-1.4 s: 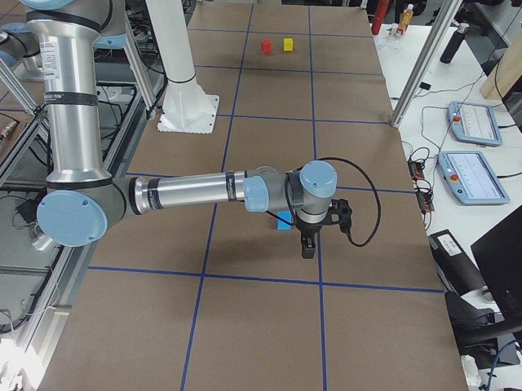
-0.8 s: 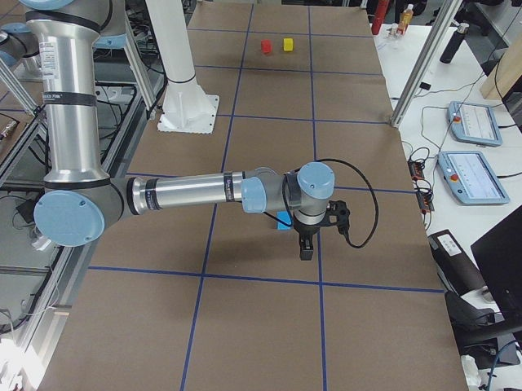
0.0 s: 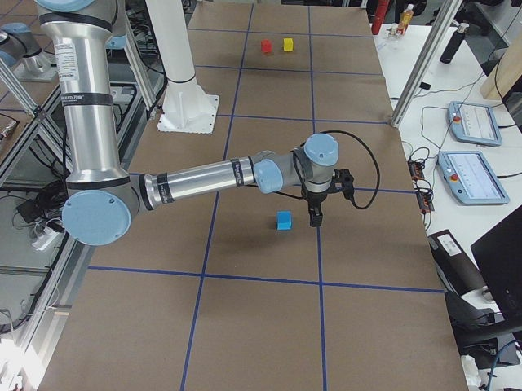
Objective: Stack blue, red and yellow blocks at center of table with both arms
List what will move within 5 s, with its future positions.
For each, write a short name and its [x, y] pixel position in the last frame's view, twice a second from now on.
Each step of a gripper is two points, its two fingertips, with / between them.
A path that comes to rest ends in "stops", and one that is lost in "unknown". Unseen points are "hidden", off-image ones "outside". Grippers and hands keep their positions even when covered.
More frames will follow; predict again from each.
blue block: [284, 220] [284, 220] [284, 220] [284, 220] [284, 220] [284, 219] [287, 200] [294, 158] [302, 116] [297, 114] [297, 114]
robot's right gripper: [309, 200]/[314, 225] [298, 190]/[301, 211] [289, 200]/[293, 221] [288, 204]/[292, 225] [288, 204]/[293, 224] [288, 209]/[291, 227] [291, 202]/[293, 213] [306, 139]/[309, 149] [305, 111]/[307, 118] [302, 110]/[302, 117] [299, 108]/[300, 116]

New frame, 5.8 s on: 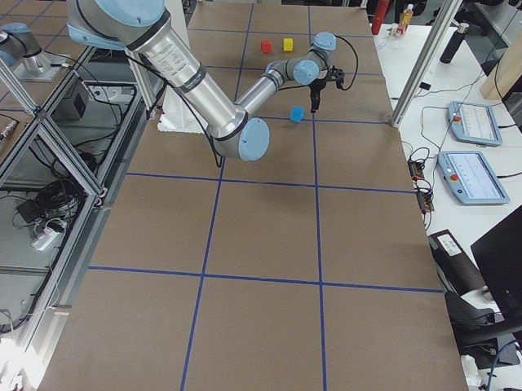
red block: [266, 46] [266, 46] [266, 46] [266, 46] [266, 46] [266, 46] [266, 44] [266, 39] [279, 49] [288, 72] [296, 90]
robot's left gripper: outside [278, 13]/[280, 18] [272, 30]/[275, 37] [268, 35]/[271, 43] [266, 38]/[268, 46] [265, 39]/[267, 47] [265, 42]/[266, 48] [265, 34]/[265, 39] [279, 44]/[278, 50] [287, 66]/[285, 73] [301, 92]/[298, 99]
robot's right gripper: [312, 98]/[313, 113] [319, 119]/[323, 136] [318, 130]/[323, 147] [319, 133]/[323, 150] [319, 134]/[323, 151] [319, 135]/[323, 152] [318, 136]/[322, 153] [319, 136]/[323, 154] [321, 152]/[327, 170] [322, 175]/[328, 194] [320, 187]/[326, 208]

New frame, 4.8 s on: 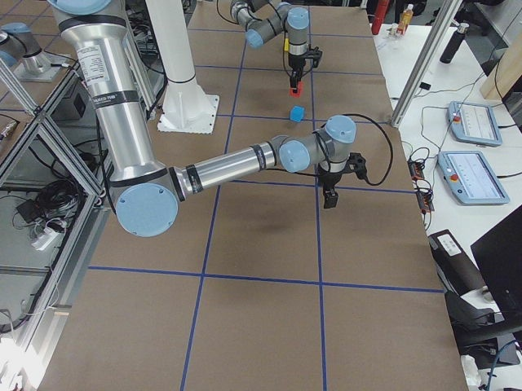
red block: [295, 89] [298, 94] [300, 100] [301, 103] stops
robot's left gripper: [297, 85]/[295, 92] [305, 99]/[301, 105] [305, 99]/[301, 106] [304, 101]/[300, 107] [302, 102]/[298, 108] [303, 98]/[297, 109] [309, 70]/[304, 80] [300, 22]/[296, 32] [294, 19]/[295, 28] [293, 32]/[294, 41] [291, 33]/[292, 43]

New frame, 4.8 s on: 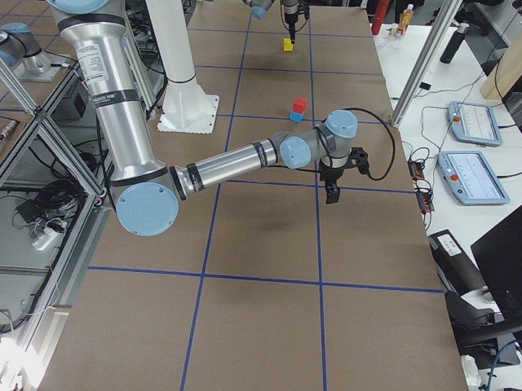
yellow block: [288, 45] [288, 45] [288, 45] [292, 43] [296, 43] [299, 64] [301, 85] [302, 94] stops
robot's left gripper: [291, 33]/[292, 43] [291, 35]/[291, 45] [289, 40]/[288, 48] [288, 42]/[288, 47] [297, 41]/[297, 46] [296, 66]/[294, 73] [303, 88]/[299, 94] [306, 93]/[302, 99] [304, 94]/[300, 101] [308, 87]/[302, 98] [312, 44]/[306, 54]

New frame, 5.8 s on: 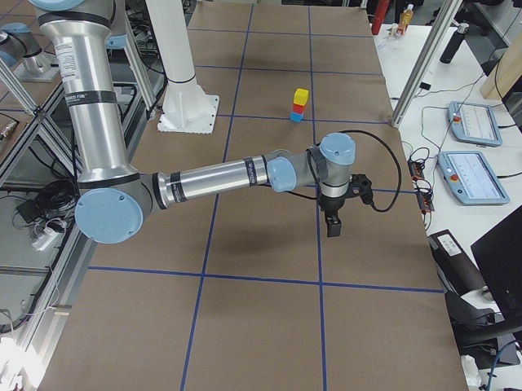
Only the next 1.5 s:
robot's right gripper: [325, 211]/[331, 235] [317, 224]/[322, 251] [306, 231]/[308, 259] [300, 238]/[301, 266]

